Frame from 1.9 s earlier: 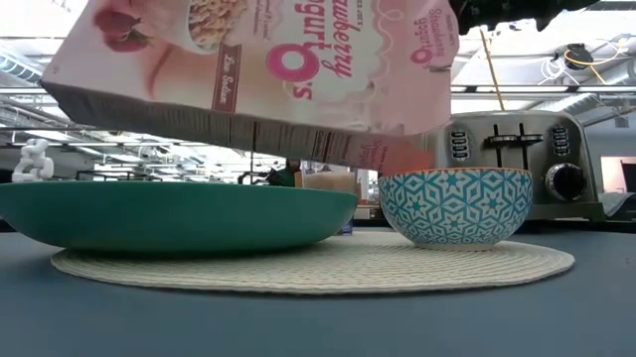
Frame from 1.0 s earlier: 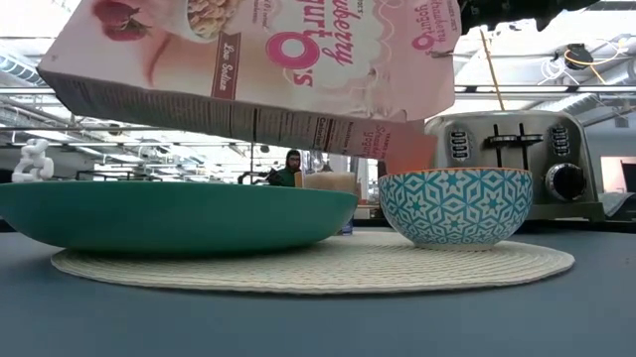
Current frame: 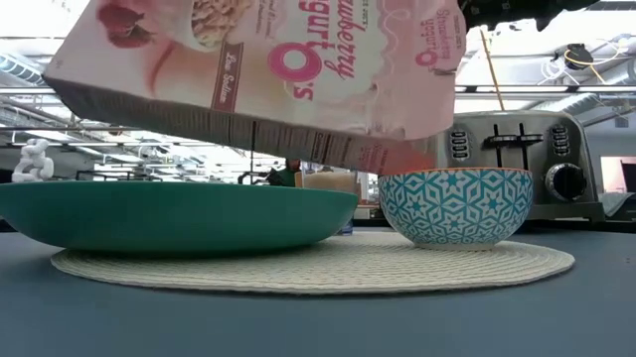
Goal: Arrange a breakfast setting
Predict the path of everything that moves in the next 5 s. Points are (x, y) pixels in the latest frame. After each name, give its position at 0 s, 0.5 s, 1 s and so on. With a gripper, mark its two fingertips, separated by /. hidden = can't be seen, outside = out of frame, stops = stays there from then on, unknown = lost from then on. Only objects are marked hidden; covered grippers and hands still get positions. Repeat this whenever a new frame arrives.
pink strawberry yogurt cereal box: (265, 57) (270, 44) (274, 31) (272, 37) (277, 33) (271, 33) (270, 40) (269, 46) (268, 25) (262, 52) (262, 48)
robot's left gripper: (181, 32)/outside (182, 29)/outside (182, 21)/outside (186, 23)/outside (189, 20)/outside (184, 21)/outside (190, 15)/outside (190, 26)/outside outside (193, 22)/outside (193, 9)/outside

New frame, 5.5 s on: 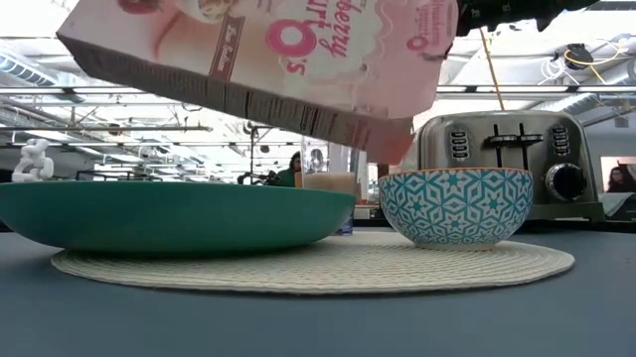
pink strawberry yogurt cereal box: (264, 34) (265, 33) (270, 19) (266, 25) (268, 33) (275, 20) (274, 17) (270, 25) stops
robot's left gripper: (190, 5)/outside (189, 2)/outside outside (193, 0)/outside (198, 2)/outside (194, 12)/outside outside outside outside outside (202, 1)/outside

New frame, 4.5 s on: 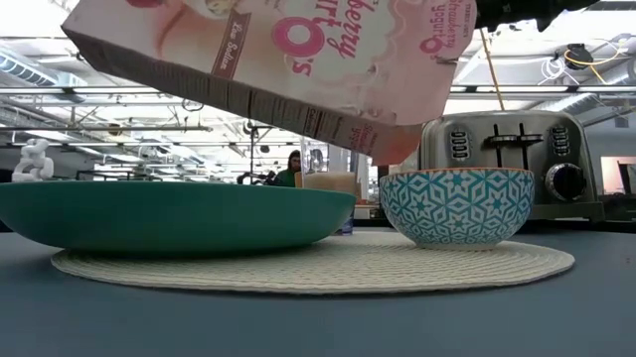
pink strawberry yogurt cereal box: (270, 30) (271, 29) (282, 25) (283, 30) (279, 36) (274, 39) (274, 40) (270, 42) (272, 38) (272, 35) (306, 0)
robot's left gripper: outside (202, 1)/outside (208, 2)/outside (214, 5)/outside (200, 12)/outside (205, 12)/outside (206, 11)/outside (204, 12)/outside (205, 10)/outside (205, 8)/outside outside
robot's right gripper: (399, 14)/(393, 41) (399, 14)/(393, 41) (400, 14)/(393, 41) (400, 14)/(393, 41) (400, 14)/(393, 41) (399, 15)/(393, 41) (399, 15)/(393, 41) (399, 15)/(393, 41) (399, 15)/(393, 41) (409, 7)/(401, 35) outside/(434, 29)

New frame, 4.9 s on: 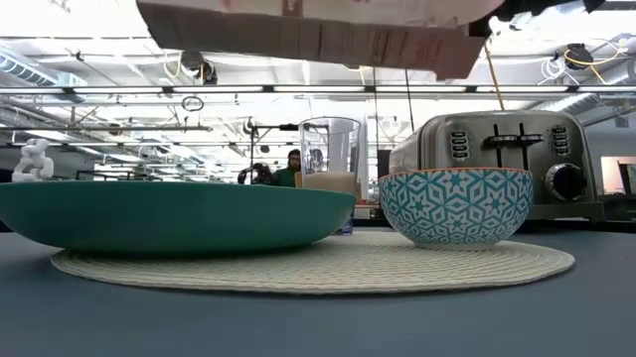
pink strawberry yogurt cereal box: (303, 0) (318, 0) hidden hidden hidden hidden hidden hidden hidden hidden hidden
robot's right gripper: outside/(431, 30) (454, 7)/(444, 33) (460, 3)/(452, 29) outside outside outside outside outside outside outside outside

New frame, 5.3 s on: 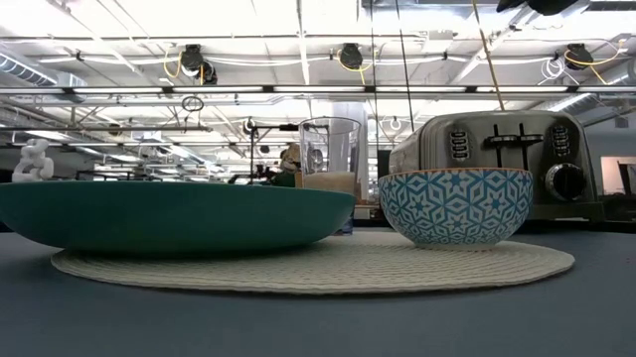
pink strawberry yogurt cereal box: hidden hidden (366, 0) (364, 0) (364, 0) (364, 0) (365, 0) (361, 0) (292, 1) (207, 2) (177, 85)
robot's left gripper: outside outside outside outside outside outside outside outside outside (178, 7)/(185, 1) (155, 108)/(164, 104)

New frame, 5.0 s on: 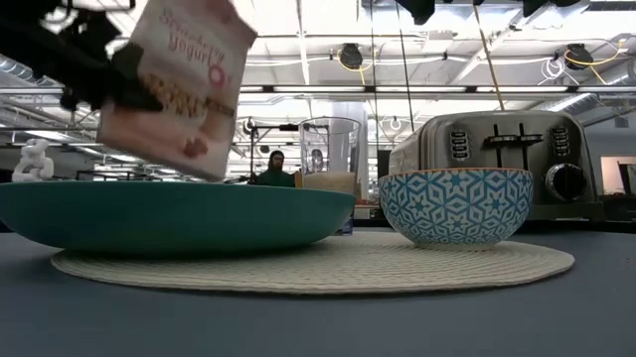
pink strawberry yogurt cereal box: (177, 85) (167, 113) (170, 125) (171, 133) (169, 135) (169, 136) stops
robot's left gripper: (155, 108)/(164, 104) (146, 147)/(158, 145) (149, 155)/(162, 153) (148, 171)/(161, 170) (146, 178)/(159, 177) (146, 178)/(159, 177) (135, 187)/(160, 186) (126, 199)/(157, 197) (125, 206)/(156, 203) (110, 203)/(143, 203) (112, 214)/(143, 207)
robot's right gripper: outside outside/(373, 15) stops

